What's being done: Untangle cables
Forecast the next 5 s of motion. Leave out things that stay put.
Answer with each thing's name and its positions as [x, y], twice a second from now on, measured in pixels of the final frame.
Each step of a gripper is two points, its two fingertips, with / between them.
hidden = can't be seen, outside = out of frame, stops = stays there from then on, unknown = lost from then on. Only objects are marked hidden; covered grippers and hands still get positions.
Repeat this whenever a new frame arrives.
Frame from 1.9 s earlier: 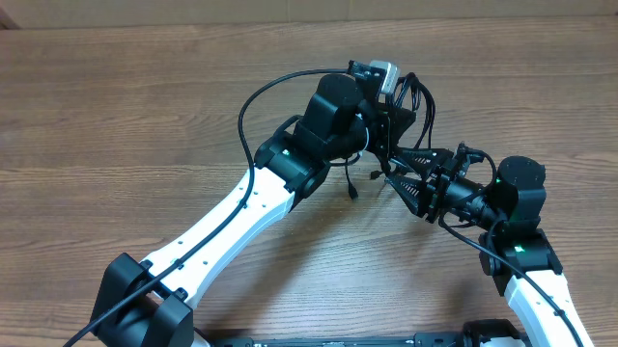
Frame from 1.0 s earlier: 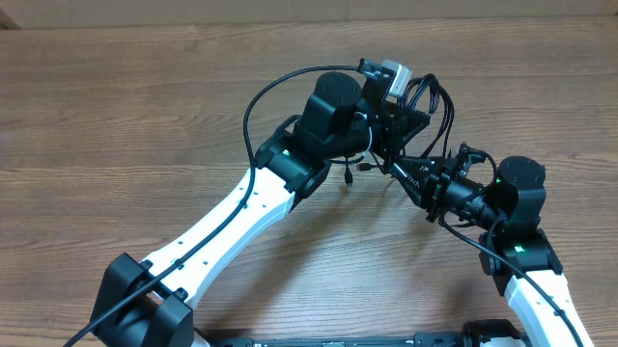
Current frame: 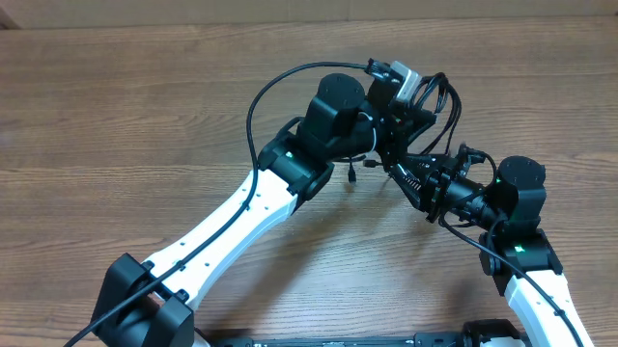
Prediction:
tangled black cables: [414, 129] [418, 126] [420, 127] [408, 147] [413, 134] [440, 118] [449, 130] [455, 141] [451, 141] [436, 135] [419, 145]
robot's left gripper: [434, 120]/[434, 120] [439, 117]/[439, 117] [440, 118]/[440, 119] [426, 130]/[426, 130] [429, 115]/[429, 115] [453, 110]/[453, 111] [462, 138]/[462, 138] [461, 144]/[461, 144] [456, 144]/[456, 144] [435, 117]/[435, 117] [434, 119]/[434, 119]
robot's right gripper: [391, 160]/[389, 171] [391, 160]/[389, 165] [390, 162]/[390, 162] [409, 156]/[409, 156] [416, 144]/[406, 176] [409, 161]/[403, 177] [408, 164]/[403, 176] [406, 169]/[405, 171] [407, 166]/[407, 166] stops

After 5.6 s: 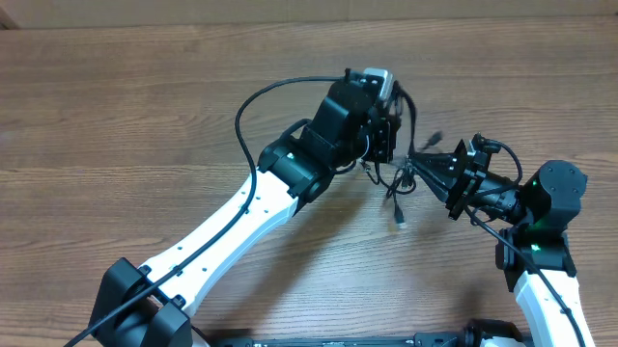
tangled black cables: [398, 157] [415, 145] [431, 133] [436, 128] [391, 114] [389, 122] [389, 127] [391, 130] [394, 136] [386, 148] [319, 159]
robot's left gripper: [396, 122]/[396, 122] [388, 118]/[388, 118] [431, 118]/[431, 118] [452, 103]/[452, 104] [398, 80]/[398, 80] [383, 85]/[383, 85] [389, 80]/[390, 80] [389, 80]/[389, 80] [394, 83]/[394, 83] [367, 101]/[367, 100] [270, 118]/[270, 118]
robot's right gripper: [409, 160]/[409, 160] [415, 146]/[403, 173] [415, 147]/[408, 167] [426, 164]/[423, 188] [426, 158]/[428, 188] [404, 148]/[408, 155] [403, 154]/[406, 157] [402, 157]/[404, 159] [396, 159]/[397, 159] [397, 158]/[397, 158] [401, 154]/[401, 154]

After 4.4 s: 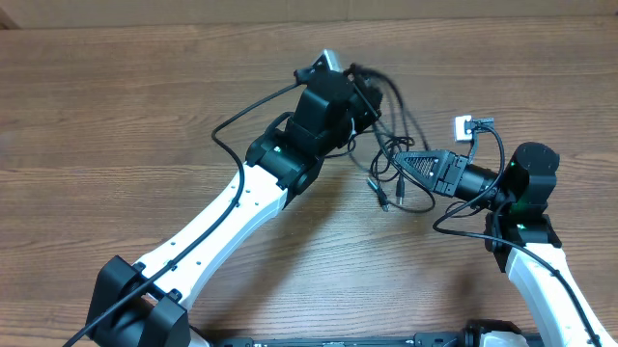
tangled black cables: [395, 147] [328, 158] [315, 162] [362, 159] [390, 162] [390, 160] [373, 169] [369, 184] [372, 202] [373, 213] [368, 210]
robot's left gripper: [379, 93]/[379, 93] [275, 118]/[276, 118] [293, 111]/[293, 111] [351, 112]/[351, 112] [378, 124]/[378, 124] [364, 115]/[364, 115] [364, 126]/[364, 126] [382, 174]/[382, 174] [381, 192]/[381, 192] [374, 169]/[381, 209] [339, 138]/[354, 161]
robot's right gripper: [397, 158]/[397, 158] [401, 154]/[401, 154] [398, 148]/[405, 159] [369, 155]/[385, 170] [407, 166]/[434, 197] [459, 188]/[480, 229] [414, 159]/[443, 184] [391, 166]/[419, 166] [395, 173]/[399, 172] [401, 170]/[401, 170] [401, 172]/[401, 172]

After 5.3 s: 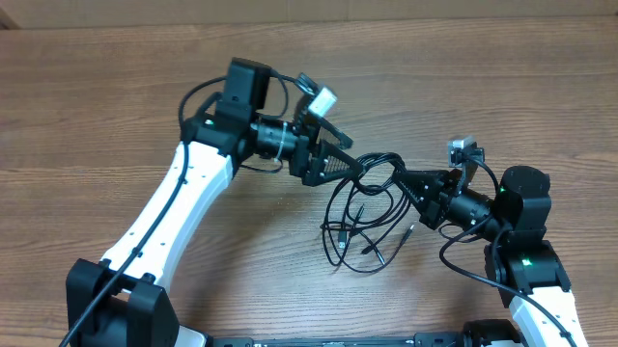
tangled black cables: [366, 209] [363, 209] [363, 206] [369, 199] [370, 198] [369, 187] [372, 184] [379, 190] [382, 183] [385, 168] [390, 163]
robot's left gripper: [352, 145]/[361, 169] [366, 165]/[366, 165] [354, 150]/[355, 150] [394, 146]/[394, 146] [398, 155]/[398, 155] [407, 141]/[407, 141] [408, 144]/[408, 145] [420, 155]/[420, 155] [392, 153]/[392, 153] [333, 154]/[334, 154] [337, 136]/[337, 136]
robot's right gripper: [395, 176]/[395, 176] [391, 179]/[391, 179] [380, 186]/[404, 164] [397, 152]/[404, 159] [404, 151]/[409, 166] [407, 153]/[410, 162] [404, 151]/[407, 164] [404, 158]/[404, 161] [401, 155]/[401, 155] [426, 161]/[426, 161] [434, 151]/[430, 170]

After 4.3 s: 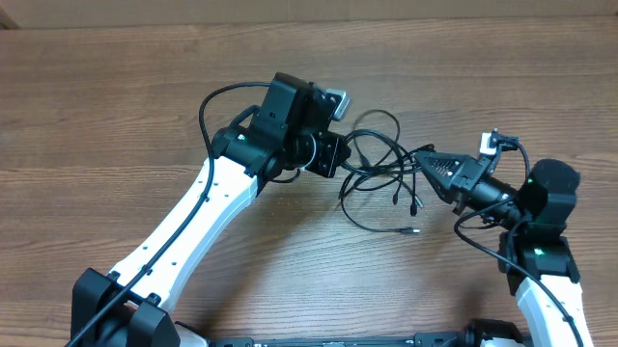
tangled black cables: [382, 171] [388, 165] [394, 159] [399, 163] [404, 172] [408, 178] [424, 172] [414, 141] [404, 117] [398, 136] [384, 170]
robot's left gripper: [347, 152]/[347, 152] [320, 145]/[320, 145] [371, 129]/[371, 129] [412, 145]/[412, 145] [418, 158]/[418, 158] [425, 152]/[425, 152] [416, 154]/[417, 154] [388, 112]/[388, 112] [382, 80]/[382, 81] [380, 69]/[380, 69] [353, 53]/[354, 54]
robot's right gripper: [416, 158]/[416, 158] [433, 157]/[431, 166] [434, 153]/[430, 169] [422, 153]/[422, 166] [421, 153]/[421, 163] [421, 158]/[421, 158] [432, 152]/[432, 152] [430, 159]/[430, 159] [422, 170]/[422, 170] [392, 198]/[392, 198] [404, 204]/[404, 204]

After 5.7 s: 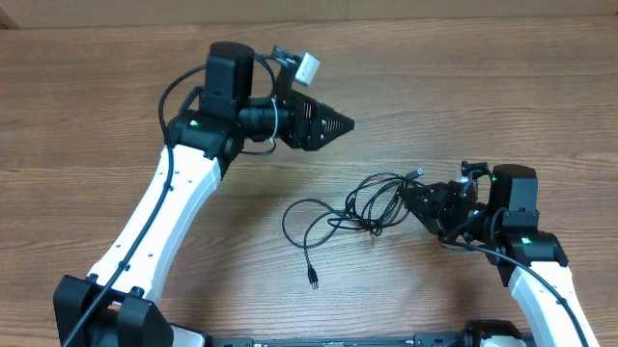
tangled black cables: [352, 213] [352, 213] [351, 210] [372, 188] [389, 170] [396, 167] [398, 164] [392, 160] [391, 165] stops
robot's left gripper: [333, 115]/[351, 125] [310, 117]/[340, 126] [307, 121]/[338, 129] [326, 129]/[346, 142] [340, 129]/[353, 149] [347, 131]/[357, 158] [358, 133]/[371, 171] [330, 116]/[358, 143] [321, 111]/[354, 133] [328, 127]/[354, 150] [341, 134]/[359, 168]
robot's right gripper: [400, 195]/[405, 203] [392, 190]/[408, 215] [383, 210]/[383, 210] [391, 155]/[391, 155] [394, 134]/[394, 134] [413, 119]/[413, 119] [406, 118]/[406, 118] [399, 125]/[399, 125] [397, 125]/[397, 125] [408, 114]/[408, 114] [406, 112]/[406, 112]

